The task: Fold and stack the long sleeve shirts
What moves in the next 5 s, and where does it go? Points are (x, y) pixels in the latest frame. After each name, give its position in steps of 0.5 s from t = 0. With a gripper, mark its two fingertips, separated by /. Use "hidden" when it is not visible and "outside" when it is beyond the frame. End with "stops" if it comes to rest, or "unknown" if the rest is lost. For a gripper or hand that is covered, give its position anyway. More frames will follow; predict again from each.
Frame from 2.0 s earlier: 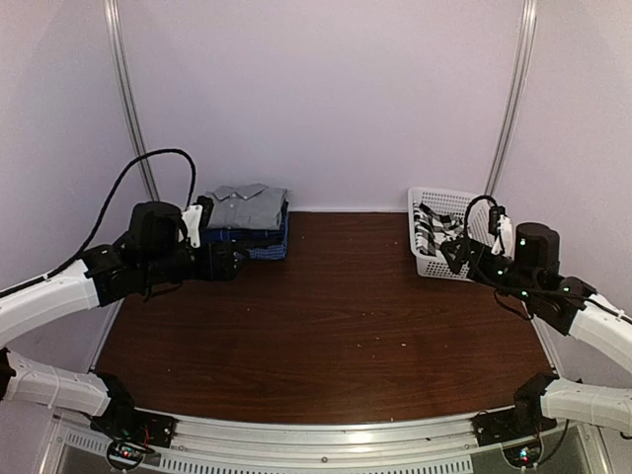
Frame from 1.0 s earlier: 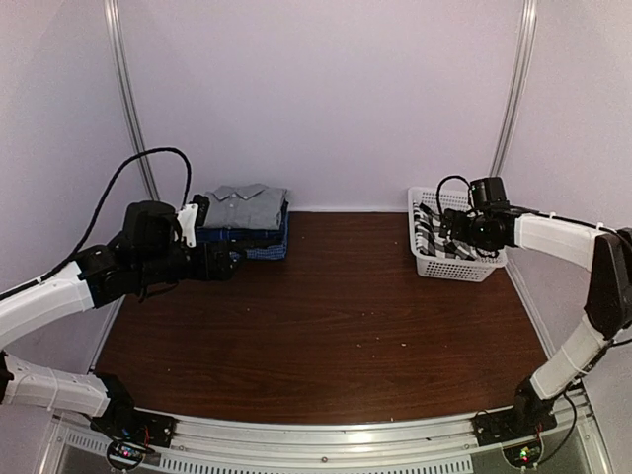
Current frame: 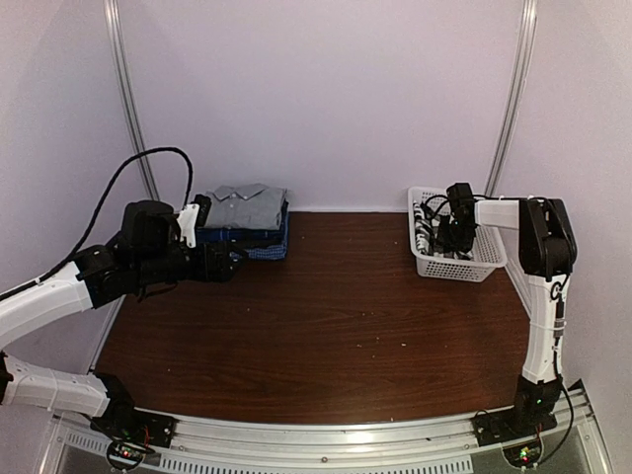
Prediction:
black and white checkered shirt: (444, 237) (443, 226) (446, 169) (413, 209) (385, 320) (397, 323) (399, 323) (398, 323) (380, 325) (344, 332) (344, 333)
robot's left gripper: (215, 254)/(247, 255) (216, 252)/(247, 254) (216, 248)/(247, 250) (220, 251)/(250, 252) (229, 254)/(258, 255) (234, 266)/(262, 267) (239, 267)/(266, 268) (239, 267)/(266, 268) (229, 275)/(259, 273) (203, 288)/(236, 281) (219, 330)/(248, 324)
robot's right gripper: (442, 242)/(457, 246) (450, 225)/(451, 225) (458, 158)/(460, 159) (432, 187)/(433, 187) (372, 303)/(393, 298) (397, 288)/(427, 287) (437, 316)/(455, 323) (437, 317)/(438, 317) (358, 288)/(358, 288) (257, 308)/(272, 307) (305, 296)/(330, 291)

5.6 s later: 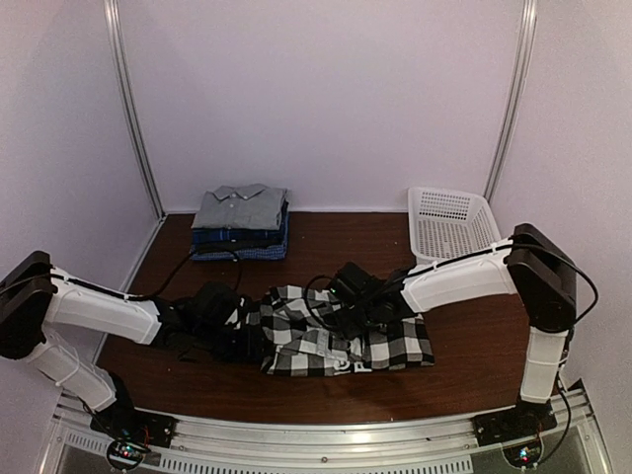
black and white checkered shirt: (343, 334) (344, 327) (322, 326) (322, 329) (322, 331) (322, 331) (324, 332) (330, 335) (334, 336) stops
robot's left gripper: (254, 353)/(273, 349) (262, 322)/(263, 322) (248, 271)/(249, 271) (233, 272)/(234, 272) (223, 260)/(234, 257) (265, 293)/(277, 292) (276, 316)/(286, 315) (271, 319)/(281, 318) (264, 317)/(273, 316) stops
robot's right gripper: (344, 323)/(366, 313) (374, 318)/(375, 318) (369, 352)/(373, 351) (388, 353)/(413, 351) (368, 308)/(401, 305) (340, 295)/(369, 290) (348, 306)/(356, 304) (417, 321)/(418, 321) (441, 331)/(453, 332) (401, 331)/(414, 330) (388, 379)/(400, 375)

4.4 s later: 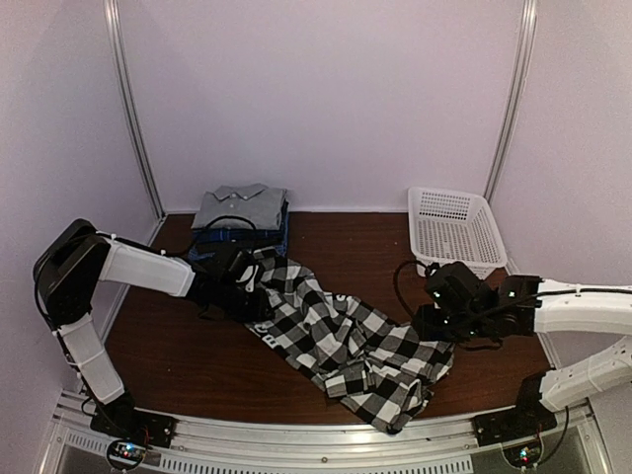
black and white checkered shirt: (336, 337) (336, 337) (325, 352) (328, 353) (328, 353) (332, 346) (337, 337) (341, 336) (343, 335) (346, 336) (346, 340)
robot's left gripper: (263, 317)/(273, 316) (262, 317)/(272, 316) (257, 318)/(267, 317) (254, 319)/(264, 319) (253, 319)/(263, 319) (253, 316)/(264, 315) stops
robot's right gripper: (413, 323)/(426, 322) (394, 369)/(407, 366) (372, 401)/(389, 395) (327, 371)/(358, 360) (344, 333)/(344, 333) (394, 189)/(394, 189) (422, 139)/(422, 139) (415, 145)/(415, 145) (421, 128)/(421, 128) (399, 148)/(399, 148) (341, 237)/(341, 236)

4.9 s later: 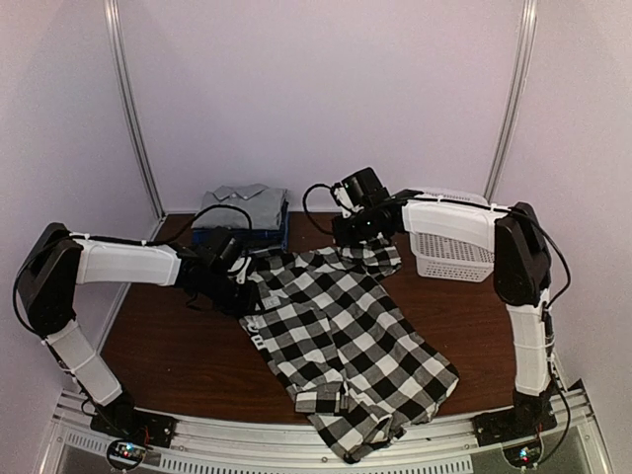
robot's left gripper: (254, 312)/(264, 311) (255, 311)/(265, 310) (256, 315)/(266, 314) (258, 312)/(268, 311) (261, 311)/(271, 309) (264, 311)/(274, 310) (265, 308)/(275, 307) (259, 313)/(270, 312) (254, 311)/(264, 309) (251, 299)/(261, 297) (250, 298)/(261, 296)
robot's right gripper: (340, 233)/(341, 233) (343, 260)/(343, 260) (342, 248)/(350, 247) (346, 244)/(362, 242) (416, 313)/(422, 313) (430, 338)/(434, 339) (446, 333)/(452, 335) (397, 313)/(418, 313) (298, 381)/(324, 363) (301, 398)/(325, 379) (315, 387)/(318, 384)

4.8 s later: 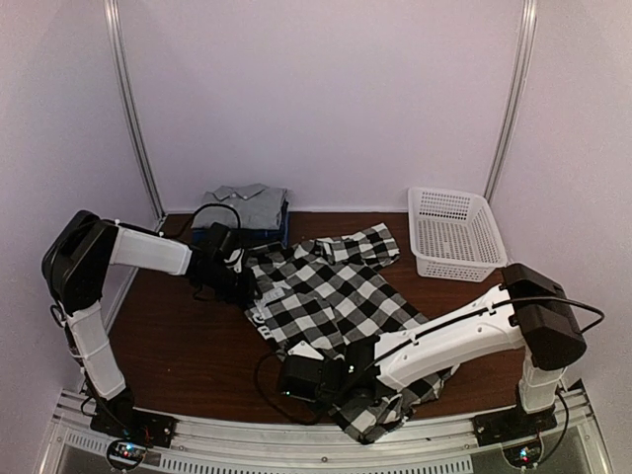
black and white checkered shirt: (349, 330) (347, 329) (347, 329) (347, 328) (345, 327) (336, 325) (327, 323) (323, 322) (323, 322) (323, 322) (318, 330)
robot's left gripper: (251, 299)/(261, 296) (245, 289)/(257, 286) (225, 300)/(240, 297) (243, 325)/(256, 323) (253, 320)/(261, 318) (229, 290)/(229, 290) (145, 244)/(145, 244) (106, 244)/(107, 244) (107, 248)/(108, 248) (109, 250)/(109, 249) (115, 263)/(116, 263)
robot's right gripper: (311, 390)/(322, 381) (308, 377)/(308, 377) (279, 344)/(279, 344) (254, 304)/(254, 304) (241, 289)/(241, 289) (255, 271)/(268, 272) (305, 268)/(321, 266) (325, 355)/(342, 346) (332, 373)/(360, 356) (351, 386)/(363, 376) (313, 437)/(313, 437)

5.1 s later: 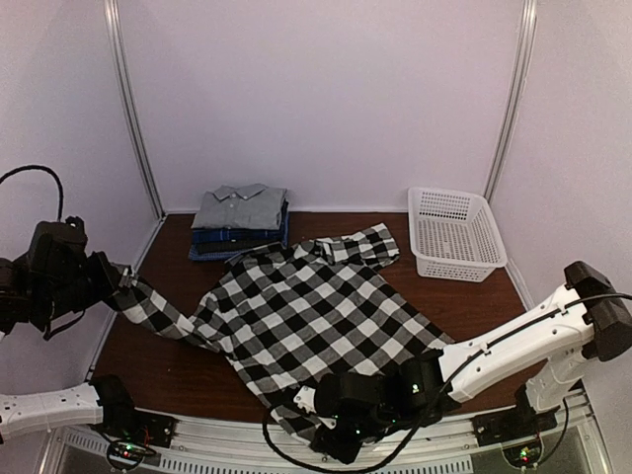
robot's left gripper: (116, 272)/(118, 272) (134, 302)/(157, 290) (211, 294)/(233, 288) (246, 304)/(265, 300) (250, 303)/(268, 300) (247, 298)/(265, 294) (245, 295)/(263, 291) (250, 290)/(267, 284) (263, 281)/(280, 271) (274, 287)/(290, 273) (279, 294)/(293, 281)
robot's right gripper: (312, 448)/(315, 445) (303, 406)/(323, 385) (362, 329)/(383, 323) (366, 308)/(391, 303) (332, 259)/(358, 254) (320, 251)/(344, 245) (328, 245)/(339, 242) (330, 243)/(330, 243) (312, 254)/(312, 254) (296, 283)/(296, 283) (288, 291)/(289, 291)

